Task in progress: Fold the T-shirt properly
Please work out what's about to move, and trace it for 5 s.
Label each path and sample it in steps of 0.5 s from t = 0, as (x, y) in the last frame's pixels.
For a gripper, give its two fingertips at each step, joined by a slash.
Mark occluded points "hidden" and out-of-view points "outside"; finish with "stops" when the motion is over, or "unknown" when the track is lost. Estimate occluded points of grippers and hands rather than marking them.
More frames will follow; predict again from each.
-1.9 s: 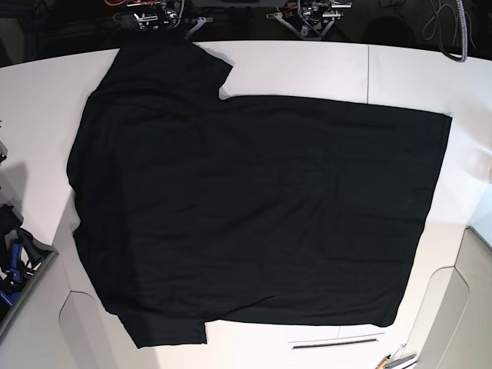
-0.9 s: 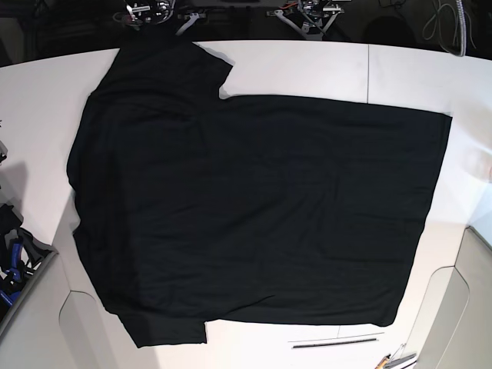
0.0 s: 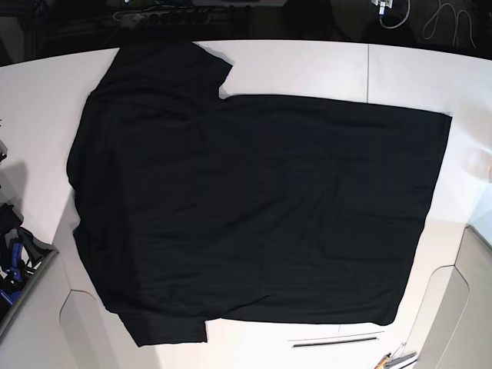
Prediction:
robot's left gripper: outside outside (401, 46)/(401, 46) (396, 71)/(394, 70) (402, 86)/(388, 80) (402, 91)/(388, 85) (414, 119)/(395, 111) (477, 136)/(460, 140) (468, 121)/(456, 128) (448, 119)/(438, 126) (433, 121)/(429, 124)
robot's right gripper: outside outside (92, 73)/(92, 73) (55, 120)/(52, 119) (72, 124)/(53, 115) (97, 129)/(83, 120) (100, 120)/(99, 119) stops

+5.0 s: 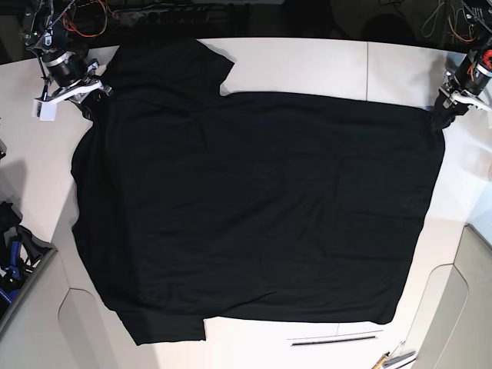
black T-shirt: (243, 200) (243, 200) (241, 195) (239, 186) (237, 178) (234, 172) (232, 165) (234, 180) (235, 189) stops
robot's left gripper: (433, 121)/(429, 124) (430, 121)/(429, 122) (431, 116)/(430, 117) (428, 108)/(427, 108) (449, 87)/(448, 87) (457, 73)/(456, 73) (461, 104)/(460, 105) (449, 144)/(449, 144) (458, 156)/(457, 157) (459, 157)/(458, 157) (463, 157)/(454, 158)
robot's right gripper: (100, 120)/(99, 120) (100, 120)/(99, 120) (85, 115)/(85, 114) (77, 116)/(76, 116) (65, 86)/(64, 86) (48, 74)/(47, 74) (44, 121)/(43, 121) (91, 173)/(90, 173) (84, 164)/(83, 164) (83, 171)/(82, 171) (85, 174)/(72, 173)

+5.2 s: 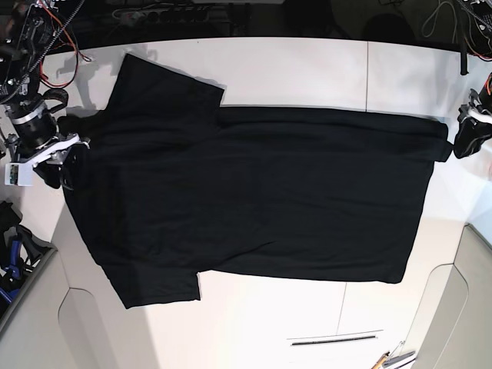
robot's left gripper: (463, 157)/(454, 158) (463, 157)/(454, 158) (464, 157)/(453, 158) (464, 157)/(453, 158) (464, 157)/(453, 158) (464, 157)/(453, 159) (463, 157)/(453, 158) (462, 156)/(452, 157) (458, 166)/(449, 166) (418, 156)/(417, 156) (415, 141)/(415, 141)
robot's right gripper: (73, 189)/(59, 187) (94, 151)/(80, 150) (109, 98)/(96, 97) (106, 98)/(93, 96) (126, 97)/(115, 94) (131, 121)/(130, 121) (154, 193)/(153, 193) (167, 208)/(148, 210) (113, 199)/(107, 199) (98, 175)/(98, 175) (84, 139)/(84, 139)

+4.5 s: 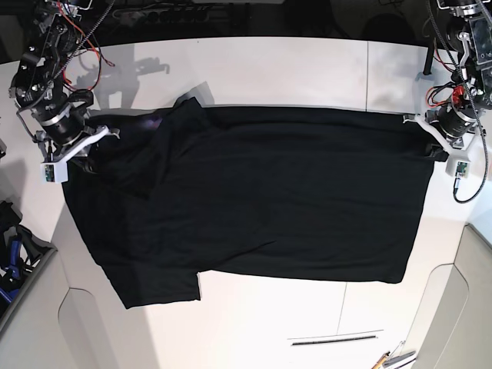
black T-shirt: (239, 196) (233, 192) (230, 183) (233, 166) (238, 153) (240, 147) stops
robot's left gripper: (418, 156)/(417, 156) (415, 141)/(415, 141) (407, 123)/(407, 123) (416, 91)/(415, 91) (417, 85)/(417, 85) (421, 79)/(420, 79) (435, 78)/(435, 78) (434, 84)/(424, 84) (435, 100)/(422, 98) (437, 111)/(423, 108) (437, 111)/(423, 108)
robot's right gripper: (98, 175)/(98, 175) (84, 139)/(84, 139) (68, 119)/(68, 119) (75, 106)/(75, 106) (77, 92)/(77, 92) (78, 85)/(78, 85) (82, 83)/(82, 83) (82, 94)/(82, 94) (59, 183)/(42, 185) (80, 221)/(62, 216) (108, 225)/(100, 224)

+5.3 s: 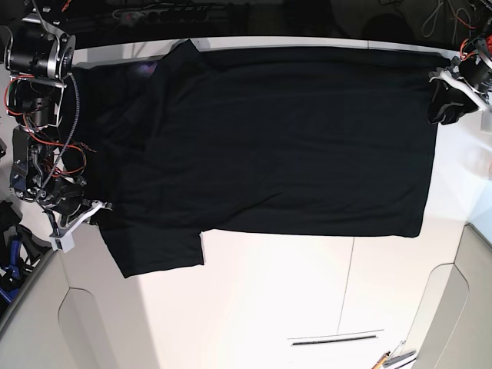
black T-shirt: (241, 145) (241, 145) (241, 145) (241, 145) (241, 145) (243, 141) (245, 134) (242, 115) (240, 111) stops
robot's left gripper: (439, 125)/(425, 122) (446, 174)/(430, 172) (427, 229)/(412, 231) (431, 229)/(414, 236) (412, 232)/(396, 240) (411, 241)/(410, 241) (431, 206)/(430, 206) (423, 156)/(422, 156) (426, 157)/(417, 158) stops
robot's right gripper: (105, 224)/(103, 224) (105, 224)/(104, 224) (105, 224)/(104, 224) (106, 224)/(104, 224) (106, 224)/(104, 224) (103, 235)/(101, 235) (95, 190)/(93, 191) (73, 171)/(72, 171) (79, 177)/(63, 178) (64, 217)/(47, 217) (103, 199)/(86, 196)

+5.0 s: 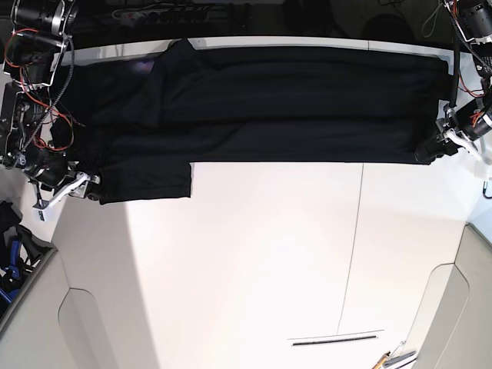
robot's left gripper: (426, 158)/(417, 160) (426, 158)/(417, 160) (426, 158)/(417, 160) (426, 158)/(416, 160) (427, 161)/(417, 163) (451, 140)/(442, 144) (443, 116)/(432, 122) (426, 116)/(417, 123) (423, 122)/(422, 122) (423, 130)/(422, 131) (420, 138)/(419, 138)
robot's right gripper: (103, 199)/(86, 196) (107, 199)/(107, 199) (152, 172)/(151, 172) (167, 105)/(167, 105) (177, 105)/(157, 115) (168, 130)/(146, 141) (167, 130)/(145, 141) (167, 131)/(145, 142) (167, 134)/(145, 144) (153, 144)/(130, 153) (147, 146)/(123, 153)

